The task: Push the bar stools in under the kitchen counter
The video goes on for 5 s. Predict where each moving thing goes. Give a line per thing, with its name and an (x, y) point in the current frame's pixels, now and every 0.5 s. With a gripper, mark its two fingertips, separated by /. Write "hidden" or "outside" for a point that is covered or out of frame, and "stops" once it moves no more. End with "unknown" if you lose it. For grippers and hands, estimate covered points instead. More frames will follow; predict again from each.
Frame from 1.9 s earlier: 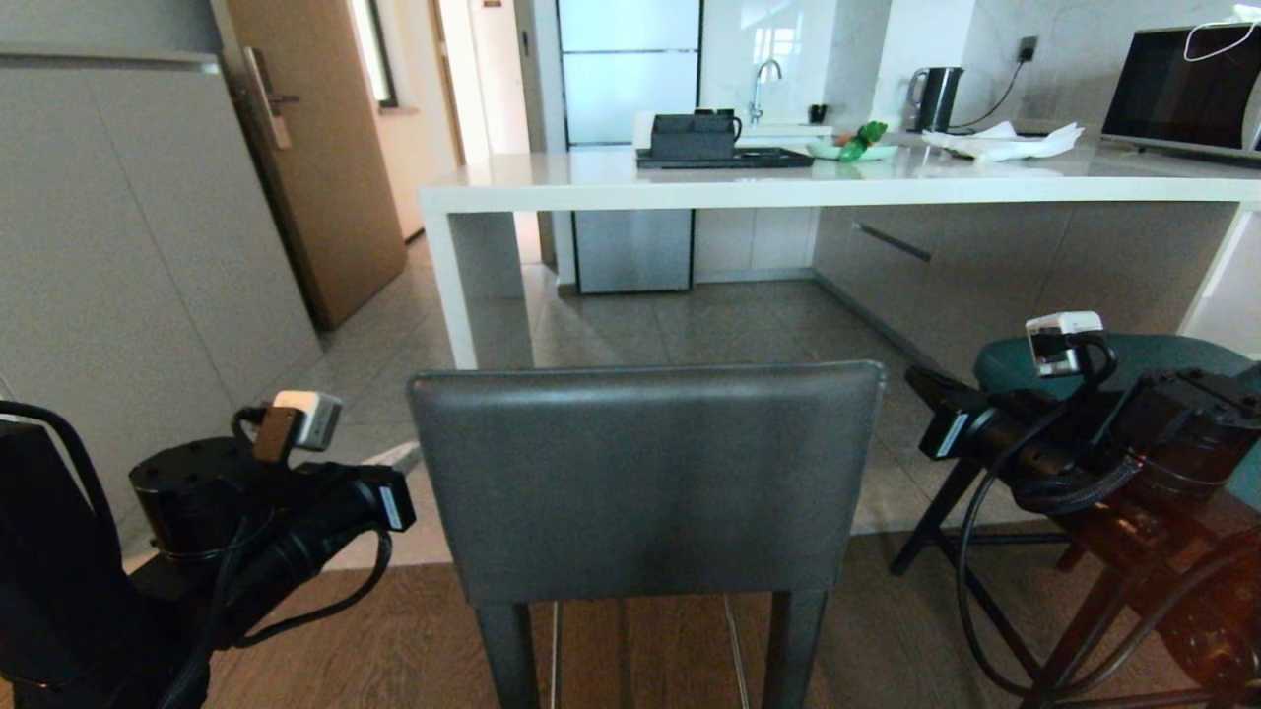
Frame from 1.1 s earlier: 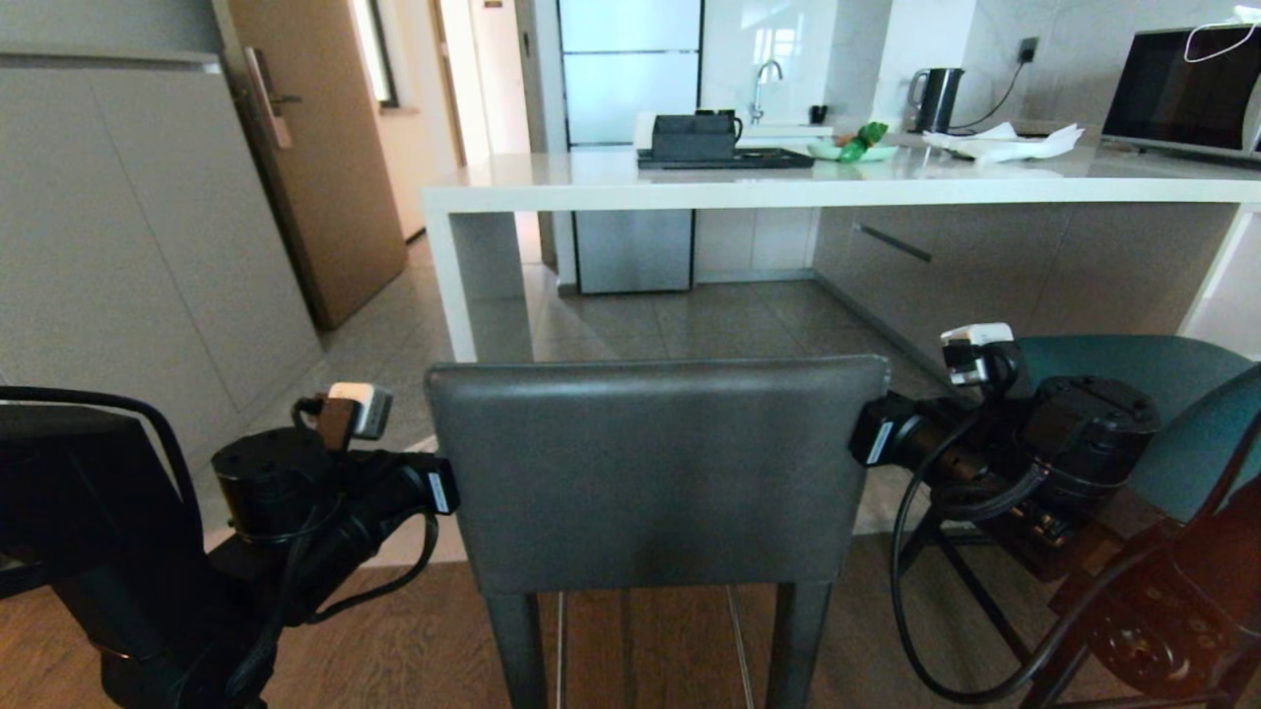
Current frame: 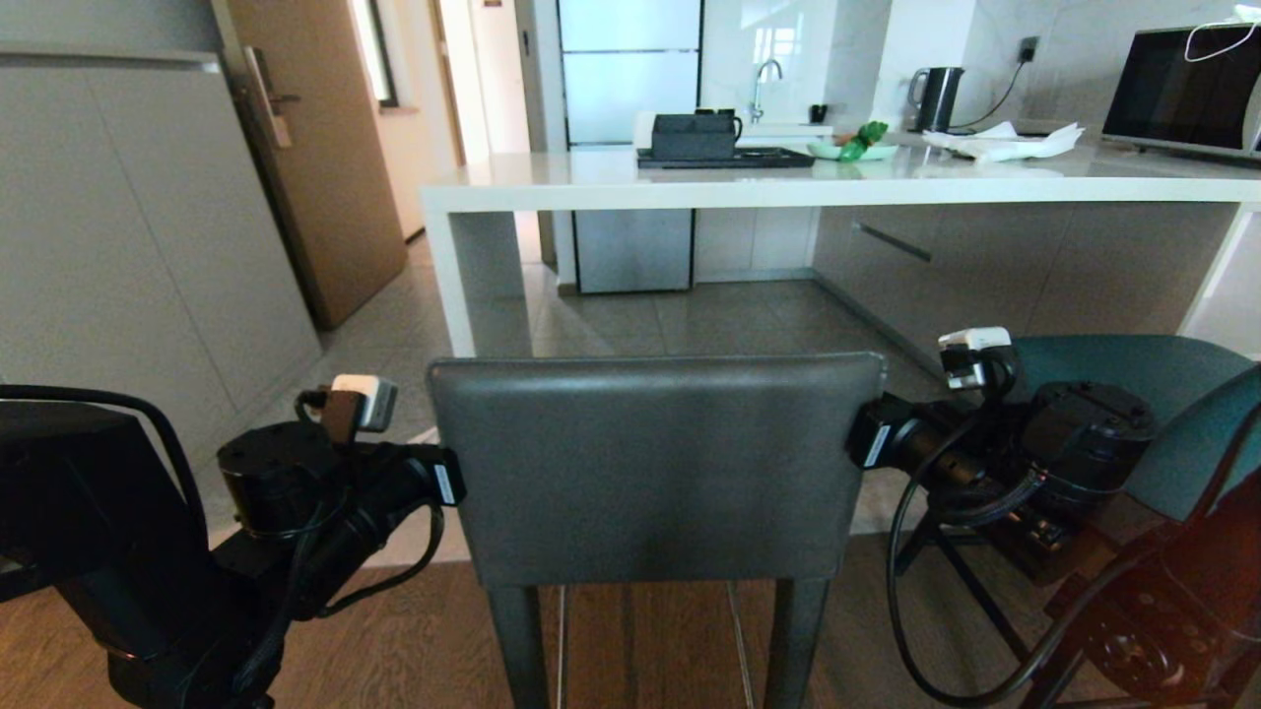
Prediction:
gray bar stool: (658, 536) (661, 541) (670, 532) (674, 515) (645, 535) (634, 560) (636, 586) (632, 588) (625, 573) (648, 573) (633, 566)
teal bar stool: (1153, 516) (1160, 526) (1190, 563) (1216, 589) stops
robot's left gripper: (470, 408)/(473, 408) (469, 407)/(472, 408) (469, 405)/(471, 405) (466, 412)/(469, 412) (459, 424)/(461, 425) (458, 495)/(461, 496) (462, 538)/(465, 539) (473, 554)/(475, 555) (474, 562)/(476, 563) (478, 504)/(481, 505) (471, 503)/(474, 504)
robot's right gripper: (854, 359)/(857, 359) (854, 361)/(857, 361) (856, 357)/(859, 357) (857, 365)/(859, 364) (839, 385)/(842, 384) (801, 443)/(804, 442) (822, 542)/(825, 540) (826, 534)/(829, 532) (802, 479)/(804, 478) (826, 527)/(829, 526) (809, 494)/(811, 493)

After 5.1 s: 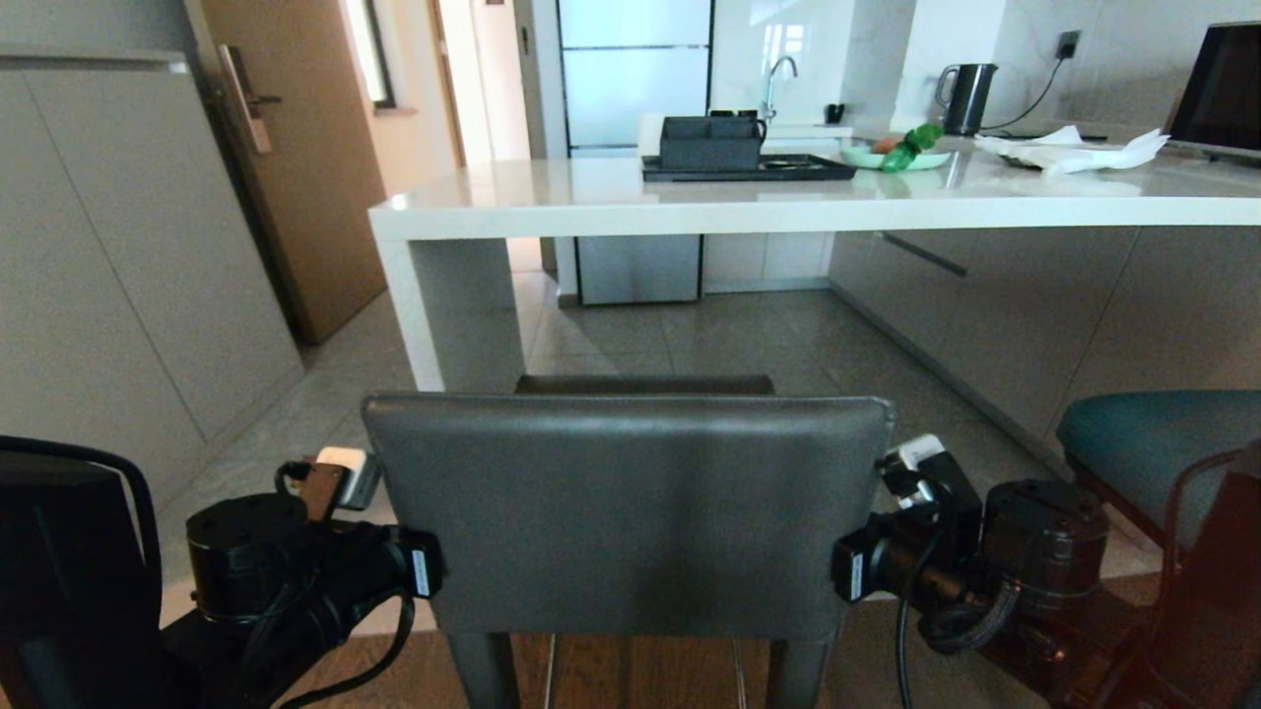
teal bar stool: (1218, 587) (1218, 587) (1226, 599) (1241, 618) hidden hidden hidden hidden hidden hidden hidden
robot's left gripper: (469, 505)/(472, 506) (466, 505)/(469, 505) (468, 504)/(470, 505) (466, 506)/(469, 506) (467, 505)/(469, 506) (467, 505)/(469, 506) (467, 505)/(469, 506) (443, 510)/(446, 510) (381, 504)/(384, 504) (307, 457)/(310, 458) (145, 431)/(150, 431)
robot's right gripper: (804, 482)/(806, 481) (797, 475)/(799, 474) (800, 484)/(802, 483) (799, 485)/(802, 483) (800, 485)/(802, 484) (800, 486)/(802, 485) (801, 487)/(803, 486) (832, 496)/(834, 495) (926, 489)/(928, 488) (1007, 454)/(1010, 453) (1207, 458)/(1210, 456)

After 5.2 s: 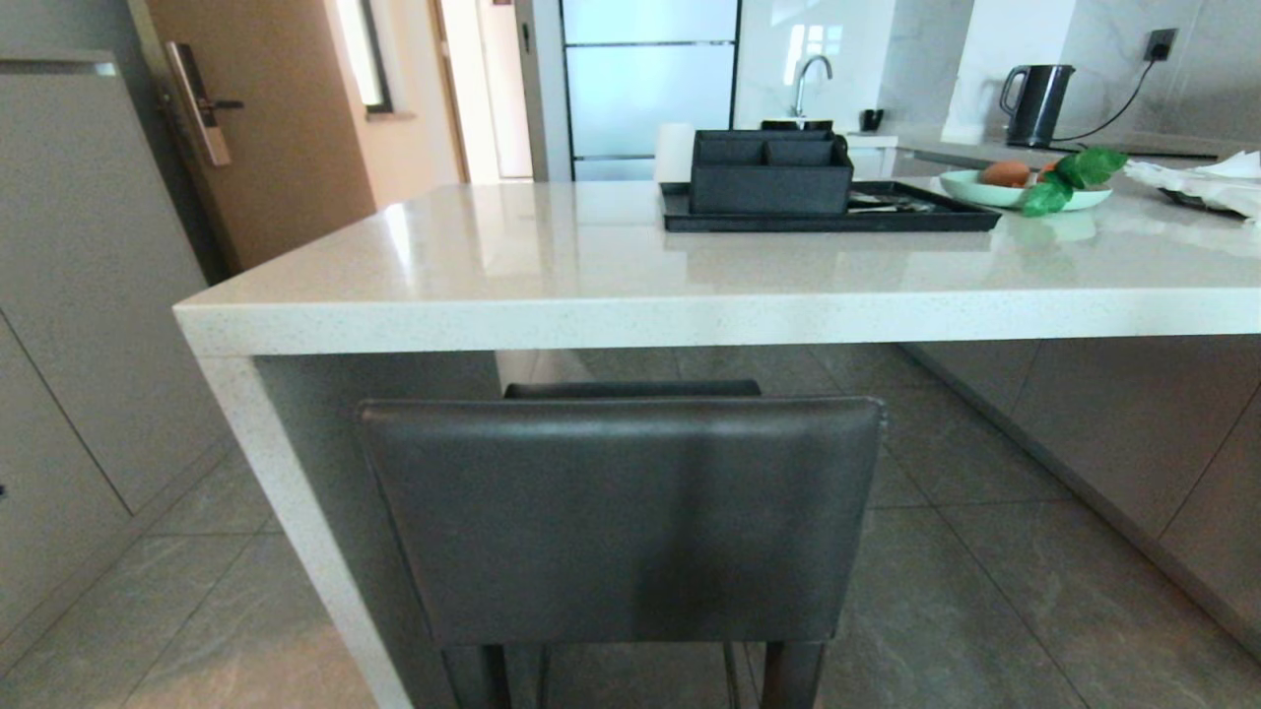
gray bar stool: (625, 563) (625, 563) (625, 563) (625, 563) (625, 563) (625, 563) (624, 532) (623, 499) (623, 460) (623, 420) (621, 398)
teal bar stool: hidden hidden hidden hidden hidden hidden hidden (1245, 644) (1218, 607) (1184, 561) (1154, 531)
robot's left gripper: outside/(0, 458) outside outside outside outside outside outside stops

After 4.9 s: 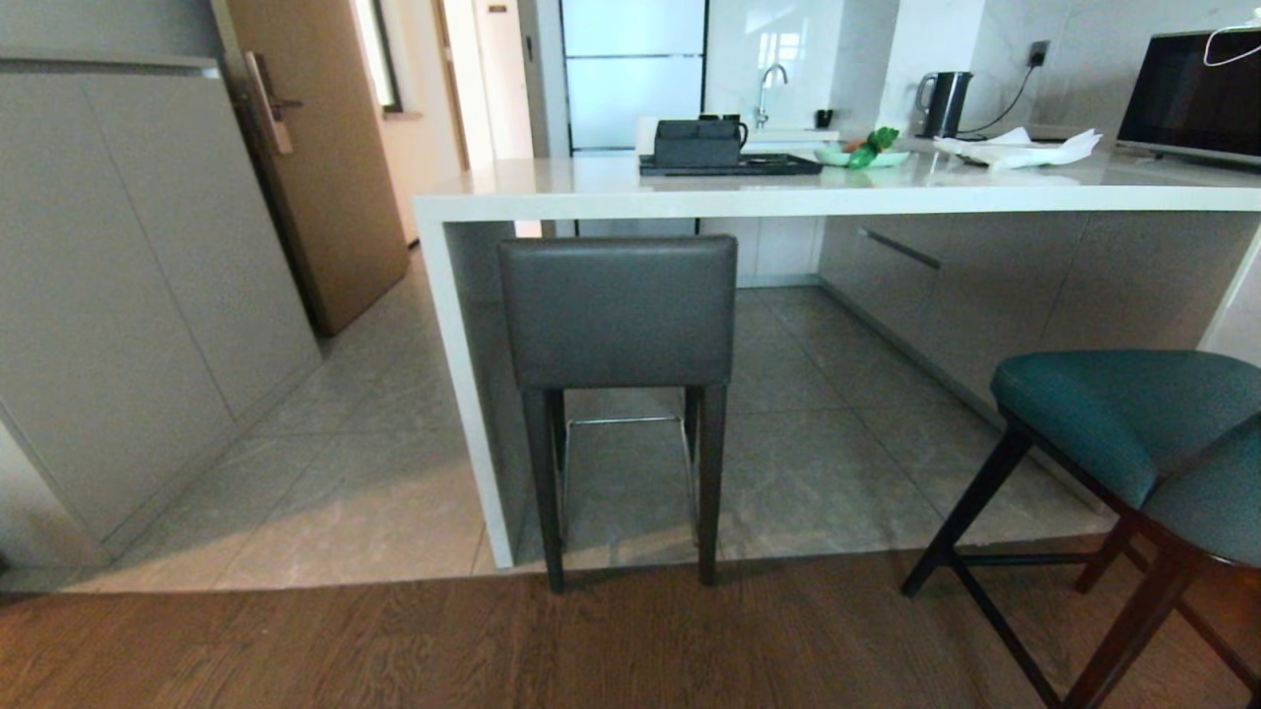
gray bar stool: (621, 398) (621, 398) (579, 396) (533, 396) (486, 396) (441, 395) (399, 394) (357, 394) (317, 395) (288, 396) (284, 396)
teal bar stool: (1155, 532) (1151, 526) (1124, 529) (1094, 530) (1062, 529) (1028, 527) (987, 525) (917, 524) (817, 525) (739, 527) (733, 528)

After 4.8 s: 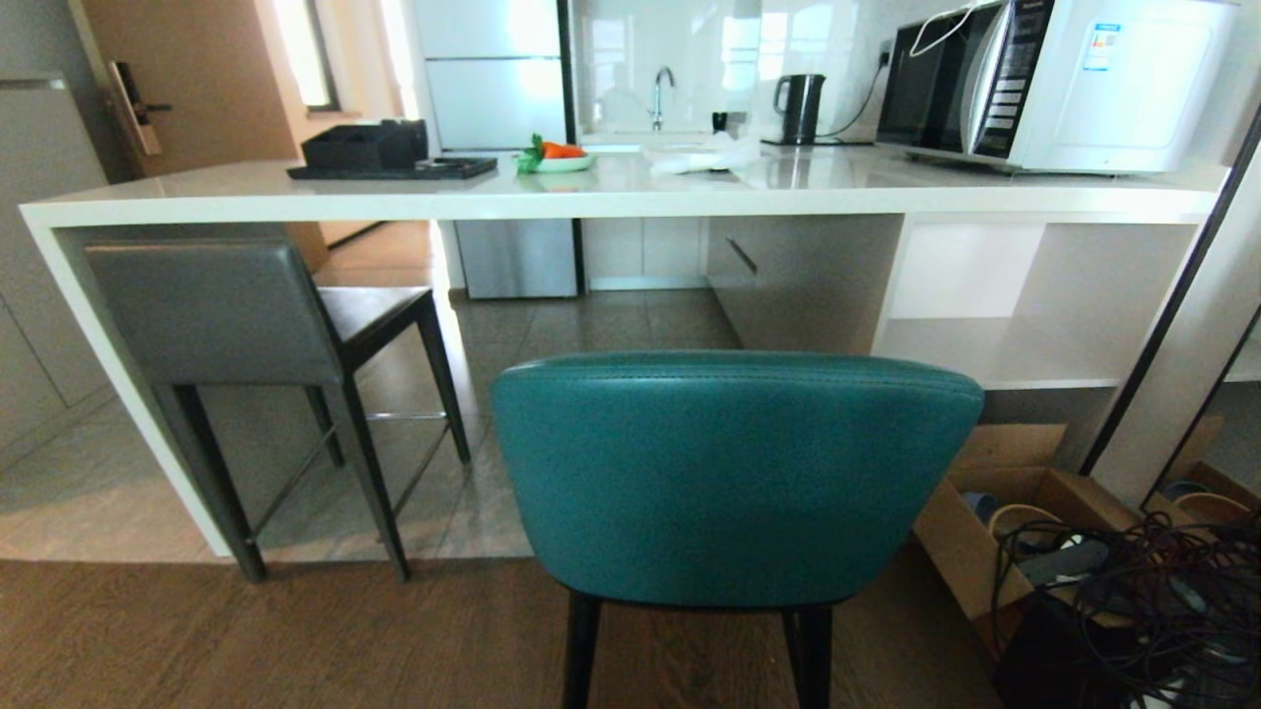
robot's left gripper: outside outside outside outside outside outside (53, 528)/(58, 529) (319, 390)/(322, 391) (451, 413)/(453, 413) (497, 409)/(500, 409) (517, 411)/(520, 411)
robot's right gripper: outside outside outside outside outside outside outside (1145, 422)/(1148, 422) (1024, 363)/(1027, 363) (952, 372)/(955, 372) (928, 402)/(930, 401)

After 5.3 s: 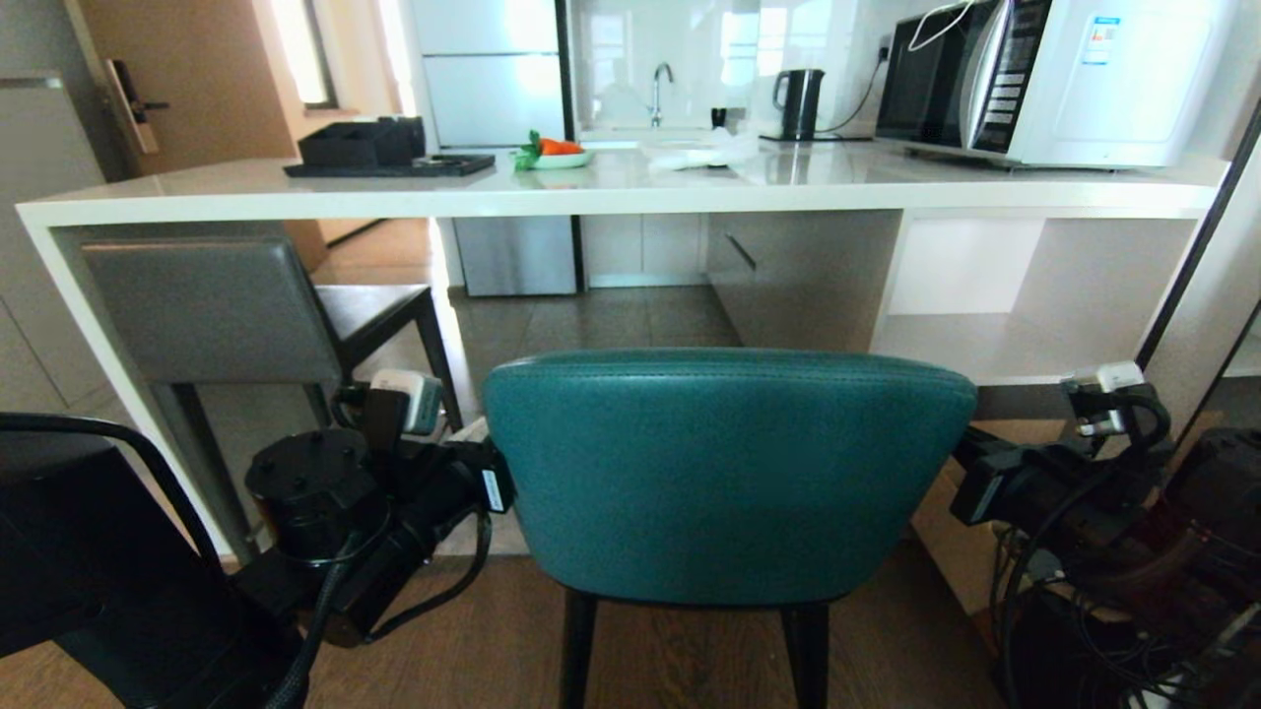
gray bar stool: (282, 392) (268, 402) (255, 413) (246, 420) (246, 420) (246, 420) (246, 420) (246, 420) (246, 420) (242, 424) (231, 434)
teal bar stool: (727, 528) (725, 529) (723, 531) (720, 532) (711, 528) (694, 515) (696, 511) (697, 500) (684, 497) (677, 496) (674, 496)
robot's left gripper: (517, 402)/(519, 402) (516, 402)/(519, 403) (516, 403)/(519, 404) (516, 404)/(519, 405) (516, 403)/(519, 404) (513, 404)/(516, 404) (515, 383)/(518, 383) (519, 346)/(522, 347) (515, 360)/(518, 360) (509, 371)/(512, 372) (511, 373)/(514, 373)
robot's right gripper: (918, 403)/(921, 402) (910, 403)/(913, 402) (906, 406)/(909, 405) (904, 408)/(907, 407) (896, 398)/(899, 398) (862, 359)/(864, 358) (860, 386)/(862, 385) (861, 384)/(863, 383) (847, 360)/(849, 359) (837, 359)/(839, 359) (836, 360)/(838, 359)

